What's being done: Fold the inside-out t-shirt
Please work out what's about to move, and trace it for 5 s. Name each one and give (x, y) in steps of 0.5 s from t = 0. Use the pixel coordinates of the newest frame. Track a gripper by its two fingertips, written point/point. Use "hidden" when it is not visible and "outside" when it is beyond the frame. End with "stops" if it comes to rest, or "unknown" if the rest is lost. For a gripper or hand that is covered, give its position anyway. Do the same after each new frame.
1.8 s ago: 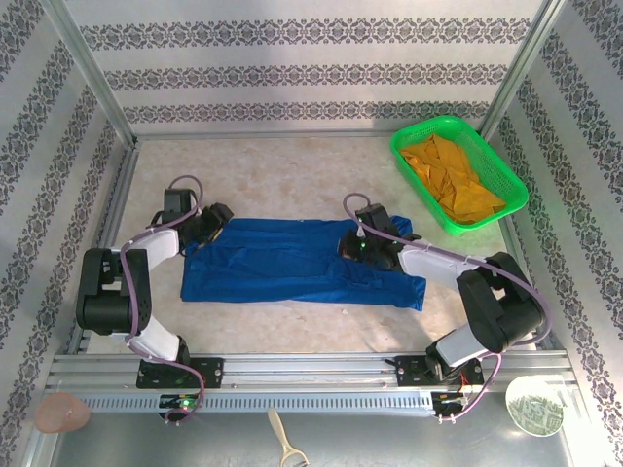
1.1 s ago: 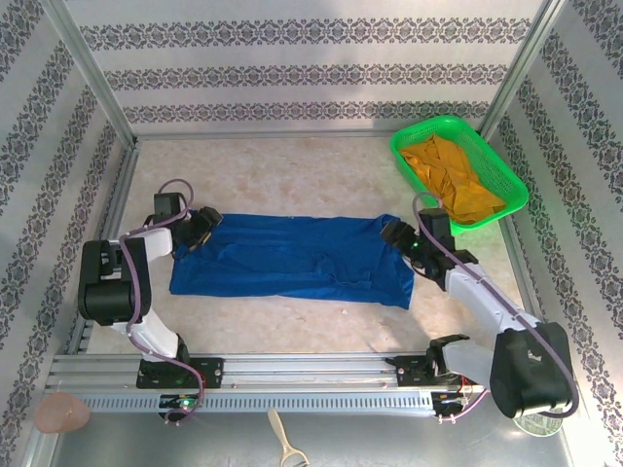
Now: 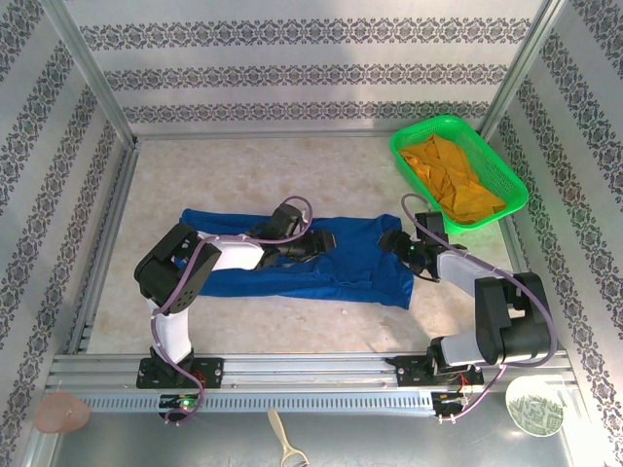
blue t-shirt: (293, 257) (292, 257) (301, 257) (312, 257) (308, 259) (282, 267) (275, 268) stops
robot's left gripper: (320, 251)/(333, 245) (322, 252)/(335, 246) (271, 217)/(284, 209) (269, 247)/(282, 239) (252, 218)/(267, 207) (220, 221)/(232, 207) (213, 226)/(224, 211) (210, 223)/(221, 207) (259, 222)/(279, 221) (270, 238)/(288, 246) (269, 238)/(269, 238)
robot's right gripper: (381, 243)/(400, 257) (360, 249)/(376, 260) (381, 249)/(381, 250) (400, 233)/(400, 233) (366, 227)/(366, 227) (309, 234)/(309, 234) (266, 245)/(267, 245) (221, 257)/(246, 251) (329, 268)/(348, 271) (324, 261)/(341, 267) (331, 268)/(332, 269)

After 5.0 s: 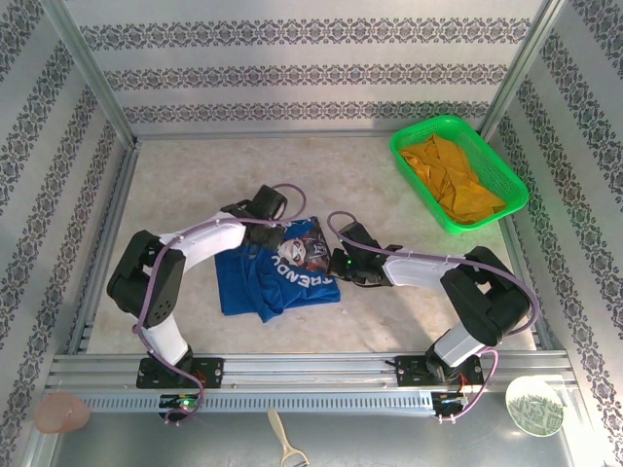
blue t-shirt: (275, 269) (280, 261) (280, 261) (281, 261) (287, 260) (286, 261) (286, 261) (293, 262) (305, 256) (311, 244) (310, 244)
robot's left gripper: (268, 237)/(269, 237) (221, 214)/(237, 207) (263, 252)/(285, 253) (270, 279)/(287, 286) (228, 273)/(235, 273) (244, 243)/(267, 240) (266, 239)/(288, 236) (251, 242)/(272, 233) (268, 253)/(289, 243) (281, 181)/(304, 176) (279, 276)/(302, 274)
robot's right gripper: (331, 268)/(332, 269) (337, 270)/(338, 271) (339, 270)/(339, 270) (339, 270)/(340, 270) (345, 269)/(345, 270) (345, 269)/(345, 270) (345, 270)/(346, 270) (351, 272)/(352, 272) (359, 293)/(359, 293) (370, 259)/(385, 271) (351, 258)/(368, 261)

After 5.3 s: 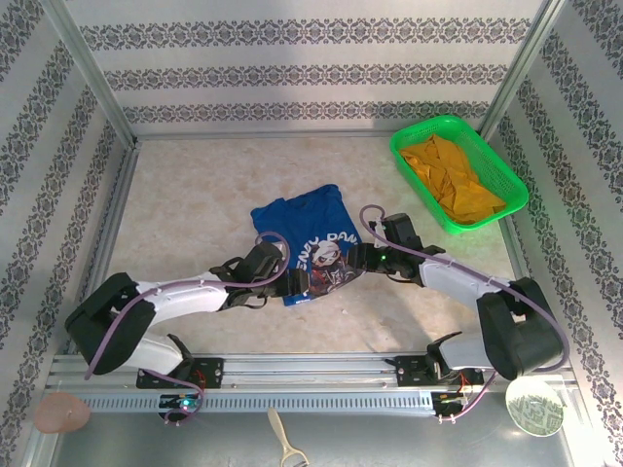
blue t-shirt: (310, 244) (310, 246) (311, 249) (311, 250) (311, 250) (312, 248) (312, 246) (313, 248) (313, 252) (313, 255) (314, 257)
robot's left gripper: (284, 283)/(305, 282) (288, 274)/(288, 274) (252, 275)/(272, 269) (260, 216)/(279, 209) (270, 216)/(283, 211) (278, 210)/(279, 210) (272, 206)/(282, 201) (275, 204)/(288, 195) (284, 253)/(295, 244) (278, 214)/(294, 205) (279, 218)/(295, 208)
robot's right gripper: (350, 257)/(363, 260) (367, 275)/(367, 276) (375, 272)/(384, 277) (353, 219)/(370, 225) (347, 209)/(362, 216) (353, 204)/(353, 204) (353, 200)/(365, 206) (341, 214)/(348, 217) (341, 276)/(346, 278) (362, 226)/(367, 230) (337, 210)/(341, 212)

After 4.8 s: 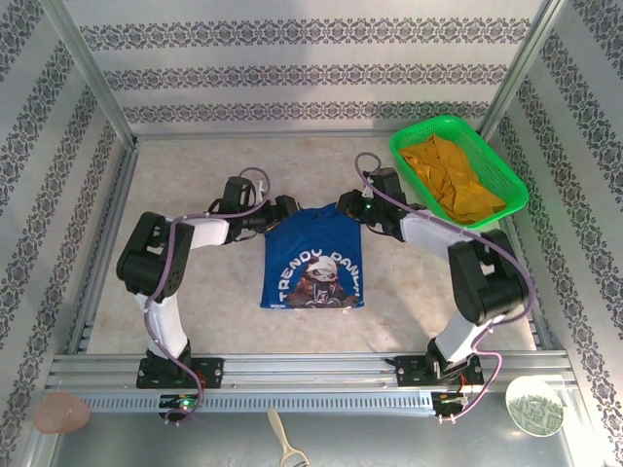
blue t-shirt: (313, 258) (314, 256) (314, 254) (314, 254) (314, 254) (314, 254) (314, 254) (315, 254) (316, 252) (316, 249) (316, 243)
robot's left gripper: (280, 218)/(297, 208) (277, 215)/(294, 205) (245, 189)/(265, 178) (249, 216)/(274, 209) (260, 216)/(286, 212) (262, 218)/(289, 214) (276, 224)/(298, 218) (276, 222)/(292, 214) (285, 220)/(293, 216) (291, 220)/(291, 220) (287, 210)/(287, 210)
robot's right gripper: (340, 204)/(344, 206) (339, 211)/(344, 214) (351, 184)/(371, 193) (350, 209)/(372, 218) (343, 210)/(365, 218) (341, 214)/(362, 221) (336, 218)/(352, 225) (343, 216)/(352, 222) (344, 217)/(346, 218) (343, 215)/(343, 215) (348, 206)/(348, 207)

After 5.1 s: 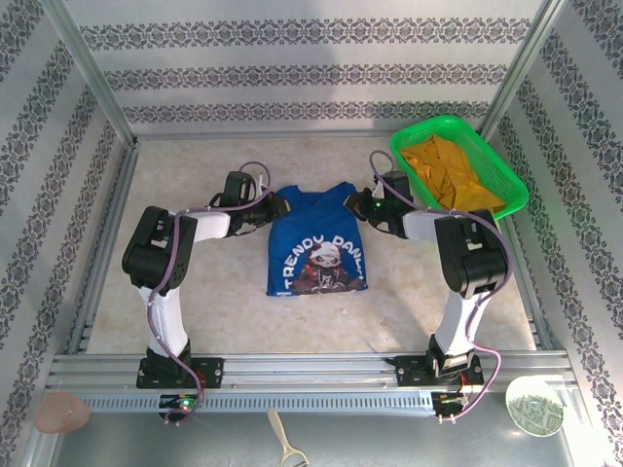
blue t-shirt: (316, 242) (312, 237) (307, 231) (306, 226) (306, 223) (307, 219) (308, 215) (309, 215) (309, 215) (296, 209) (281, 202)
robot's left gripper: (287, 208)/(287, 208) (280, 133)/(281, 133) (272, 238)/(272, 237) (274, 208)/(275, 208) (268, 211)/(281, 206) (276, 185)/(297, 180) (288, 195)/(306, 187) (277, 179)/(296, 170) (265, 212)/(290, 204) (276, 220)/(285, 216) (262, 210)/(263, 209)
robot's right gripper: (346, 203)/(347, 203) (345, 133)/(345, 134) (339, 242)/(340, 242) (343, 216)/(343, 216) (344, 215)/(352, 221) (337, 201)/(341, 203) (335, 209)/(336, 211) (337, 194)/(340, 197) (334, 213)/(336, 214) (334, 216)/(336, 218) (345, 188)/(348, 190)

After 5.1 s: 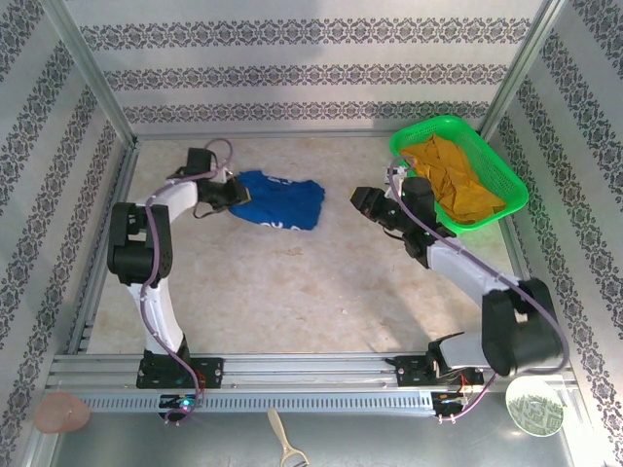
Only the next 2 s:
blue t-shirt: (277, 200) (221, 190) stops
robot's left gripper: (246, 199)/(247, 199) (185, 197)/(195, 193) (149, 174)/(179, 164) (184, 226)/(218, 226) (189, 222)/(223, 224)
robot's right gripper: (350, 193)/(353, 196) (374, 229)/(382, 235) (401, 223)/(432, 236) (419, 217)/(455, 227) (406, 223)/(440, 226)

